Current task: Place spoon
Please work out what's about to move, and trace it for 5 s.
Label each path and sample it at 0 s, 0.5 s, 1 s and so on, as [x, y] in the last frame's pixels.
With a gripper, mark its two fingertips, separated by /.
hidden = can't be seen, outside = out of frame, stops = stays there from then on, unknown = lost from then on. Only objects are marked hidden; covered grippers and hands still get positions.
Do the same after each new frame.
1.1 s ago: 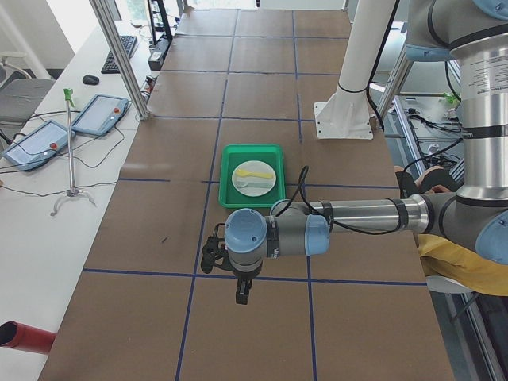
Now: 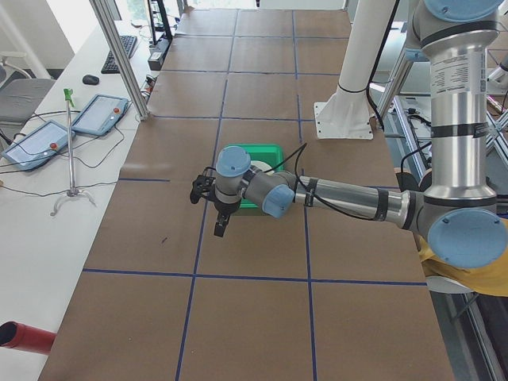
yellow plastic spoon: hidden hidden [253, 174] [253, 174] [253, 174] [253, 174] [251, 167] [248, 160] stops
black robot gripper: [218, 237]/[220, 233] [230, 212]/[231, 209] [241, 188]/[241, 185] [249, 180]/[249, 177] [253, 179]/[253, 176] [254, 177]/[254, 174] [252, 170]/[252, 167] [250, 162]/[250, 160] [247, 157]/[248, 155] [241, 158]/[242, 156] [236, 175]/[237, 172]

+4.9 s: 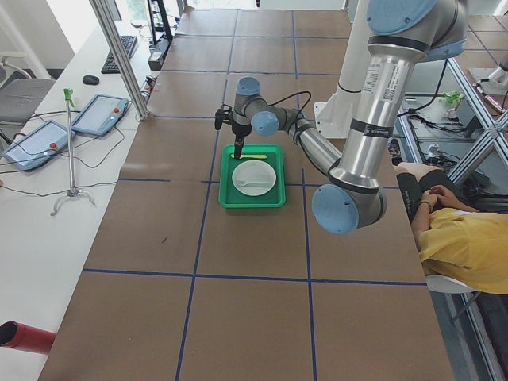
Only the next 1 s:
black robot gripper: [237, 159]/[237, 156] [235, 214]/[236, 211] [234, 269]/[235, 265]

